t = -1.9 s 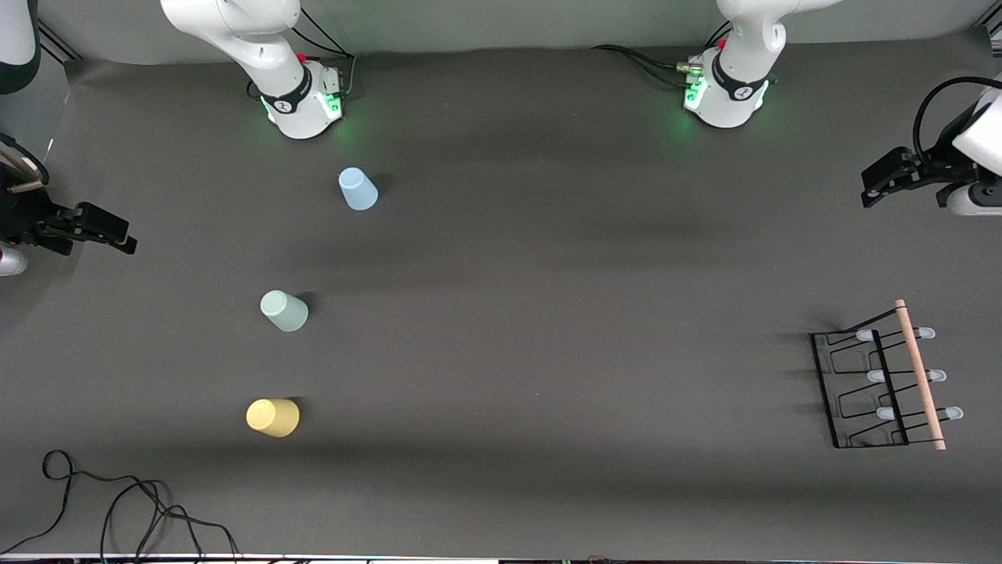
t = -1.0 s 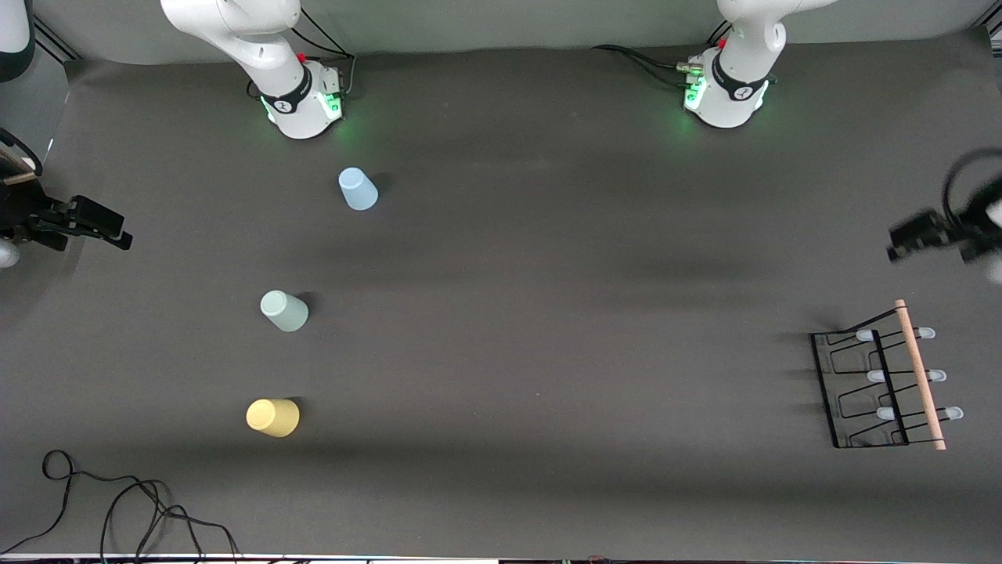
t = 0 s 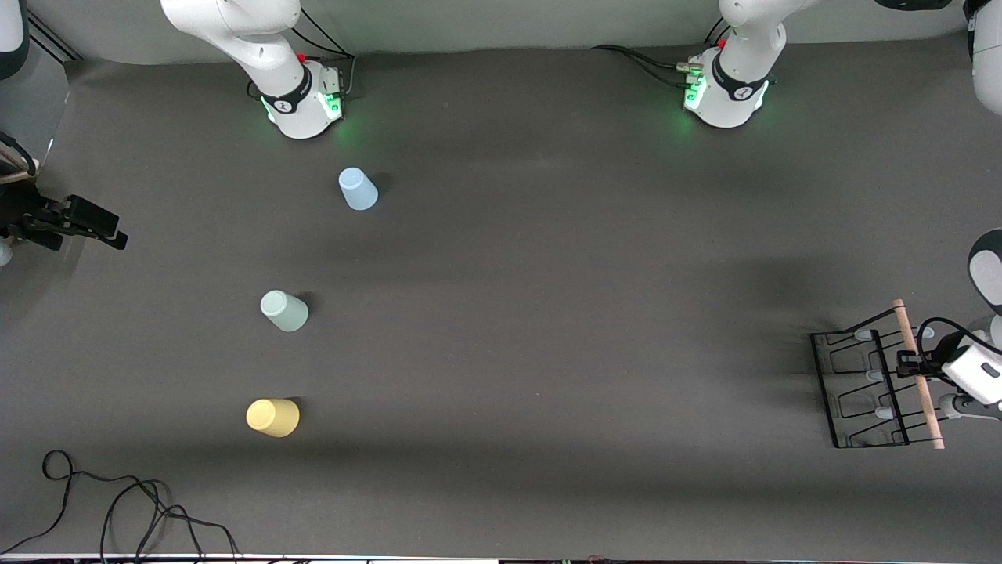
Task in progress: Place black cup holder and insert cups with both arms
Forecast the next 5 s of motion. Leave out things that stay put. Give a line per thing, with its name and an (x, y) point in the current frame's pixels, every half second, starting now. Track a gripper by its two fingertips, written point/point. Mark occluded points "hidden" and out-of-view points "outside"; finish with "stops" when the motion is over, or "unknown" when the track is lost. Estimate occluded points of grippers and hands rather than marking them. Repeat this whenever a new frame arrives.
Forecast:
black wire cup holder with wooden handle: (881, 381) (791, 378) (700, 375) (605, 361) (490, 282) (483, 280) stops
robot's left gripper: (900, 372)/(917, 374) (908, 385)/(914, 386) (804, 399)/(810, 398) (602, 340)/(608, 339) (487, 262)/(492, 262) (466, 260)/(471, 260) (461, 265)/(479, 266) (462, 279)/(513, 277) (642, 340)/(702, 334) (843, 324)/(912, 326) (826, 243)/(891, 245)
robot's right gripper: (63, 244)/(123, 244) (64, 244)/(123, 244) (64, 244)/(124, 244) (65, 244)/(124, 244) (65, 244)/(124, 244) (65, 244)/(124, 244) (68, 244)/(127, 244) (106, 244)/(163, 243) (187, 259)/(236, 257) (226, 284)/(268, 280) (249, 299)/(289, 295)

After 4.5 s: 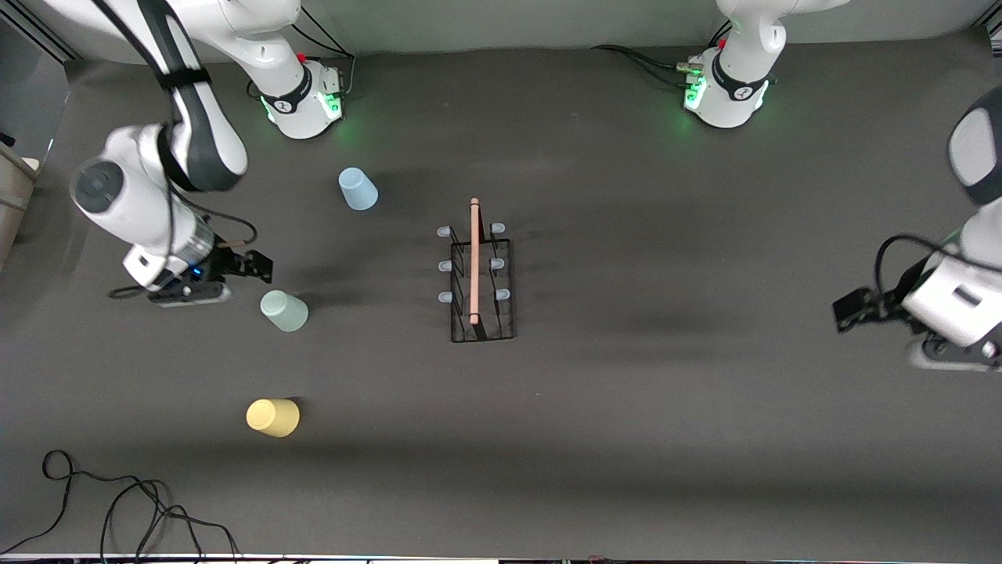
pale green cup: (283, 310) (276, 315) (269, 321) (261, 326) (258, 247) (379, 183) (412, 194) (430, 216) (448, 237) stops
robot's left gripper: (841, 327)/(909, 328) (826, 244)/(891, 247) (834, 237)/(897, 240) (848, 241)/(915, 245) (853, 248)/(921, 254) stops
robot's right gripper: (224, 283)/(267, 279) (249, 299)/(288, 295) (259, 307)/(287, 304) (243, 316)/(272, 313) (229, 230)/(263, 234) (373, 155)/(400, 173) (426, 175)/(449, 196) (434, 197)/(455, 217) (440, 216)/(459, 236) (425, 206)/(454, 238) (307, 232)/(350, 260)

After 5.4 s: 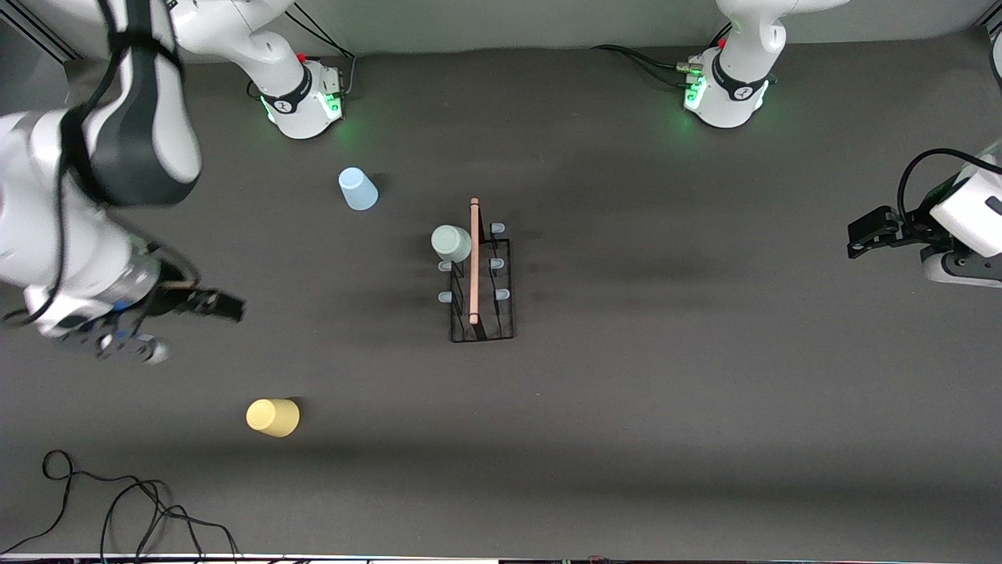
yellow cup: (272, 417) (272, 417) (272, 417) (272, 417) (248, 380) (291, 315) (378, 261) (404, 278) (430, 295) (444, 304) (446, 306)
robot's right gripper: (185, 307)/(238, 316) (189, 385)/(240, 383) (233, 414)/(278, 412) (248, 418)/(277, 417) (221, 389)/(254, 387) (243, 296)/(279, 304) (375, 237)/(402, 261) (420, 244)/(440, 272) (418, 278)/(433, 305) (431, 289)/(446, 315) (430, 282)/(452, 321)

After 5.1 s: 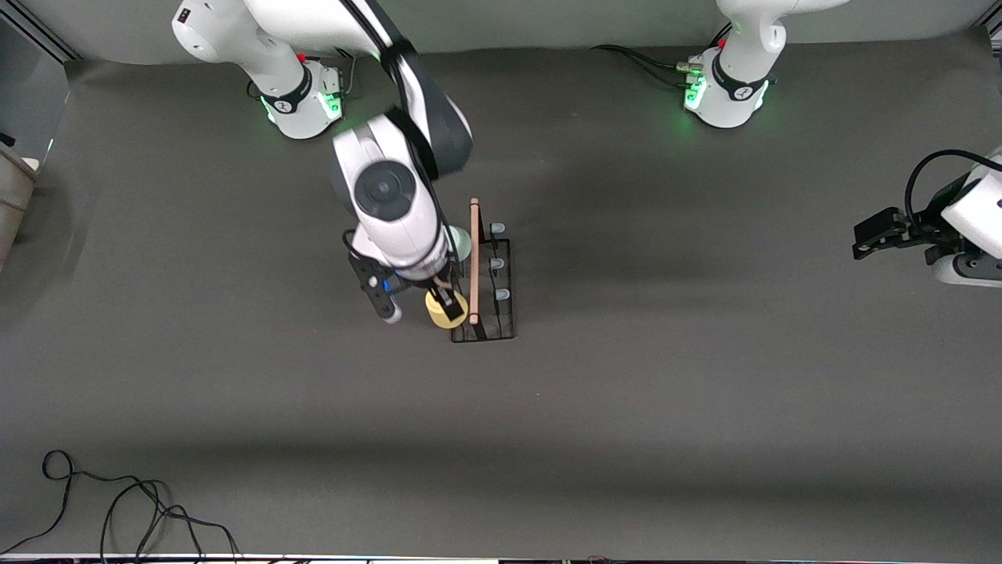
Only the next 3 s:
robot's left gripper: (858, 253)/(926, 258) (858, 253)/(926, 258) (859, 253)/(926, 258) (859, 254)/(927, 258) (857, 253)/(925, 258) (860, 246)/(927, 253) (882, 244)/(949, 250)
robot's right gripper: (428, 272)/(451, 311) (361, 195)/(398, 234) (214, 207)/(266, 231) (79, 224)/(137, 232) (63, 231)/(122, 232) (63, 242)/(123, 238) (54, 238)/(116, 235)

